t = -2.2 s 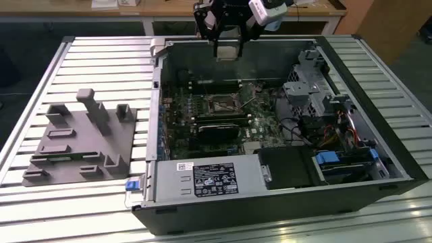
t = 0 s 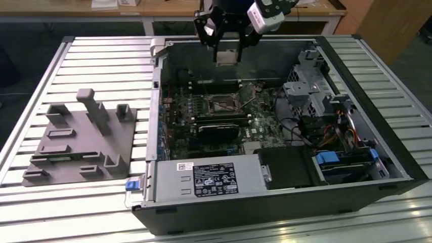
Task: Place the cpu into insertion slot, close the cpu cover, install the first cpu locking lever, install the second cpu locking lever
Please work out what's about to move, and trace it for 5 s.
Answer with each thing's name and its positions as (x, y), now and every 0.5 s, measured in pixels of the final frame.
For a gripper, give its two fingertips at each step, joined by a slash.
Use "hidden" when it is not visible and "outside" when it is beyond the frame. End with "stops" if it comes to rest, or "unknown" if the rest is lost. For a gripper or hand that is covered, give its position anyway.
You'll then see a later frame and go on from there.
square silver CPU: (227, 57) (227, 59) (226, 61) (226, 63) (226, 65) (226, 68) (225, 71) (225, 73) (225, 76) (225, 78) (225, 80)
gripper: (236, 65)/(217, 65) (236, 66)/(217, 66) (235, 68)/(216, 68) (235, 70)/(216, 70) (235, 72)/(217, 73) (235, 75)/(217, 75) (235, 77)/(217, 78) (234, 80)/(216, 80) (234, 82)/(216, 82) (233, 83)/(216, 84) (233, 85)/(216, 86)

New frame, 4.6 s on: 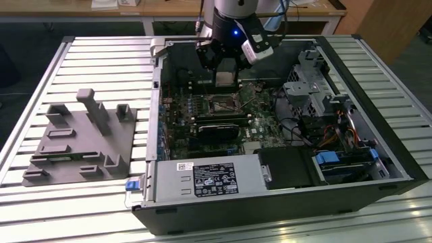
square silver CPU: (225, 78) (225, 81) (225, 83) (225, 85) (225, 87) stops
gripper: (233, 84)/(216, 84) (233, 86)/(216, 86) (233, 88)/(216, 88) (233, 90)/(217, 91) (233, 92)/(217, 93) (233, 93)/(217, 94) (233, 93)/(217, 94) stops

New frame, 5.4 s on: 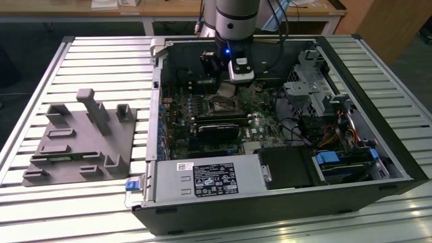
gripper: (235, 97)/(220, 92) (236, 97)/(221, 92) (236, 98)/(221, 92) (236, 99)/(222, 92) (236, 100)/(223, 92) (236, 101)/(224, 92) (236, 101)/(225, 92) (236, 102)/(226, 92) (236, 104)/(227, 93) stops

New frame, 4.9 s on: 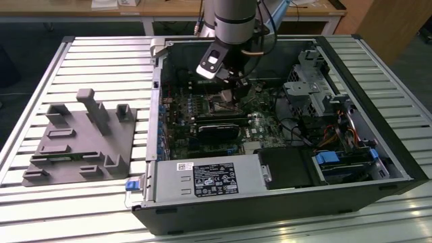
gripper: (235, 106)/(228, 94) (235, 107)/(229, 95) (234, 108)/(230, 96) (233, 108)/(229, 96) (232, 108)/(228, 96) (230, 109)/(227, 97) (229, 110)/(226, 98) stops

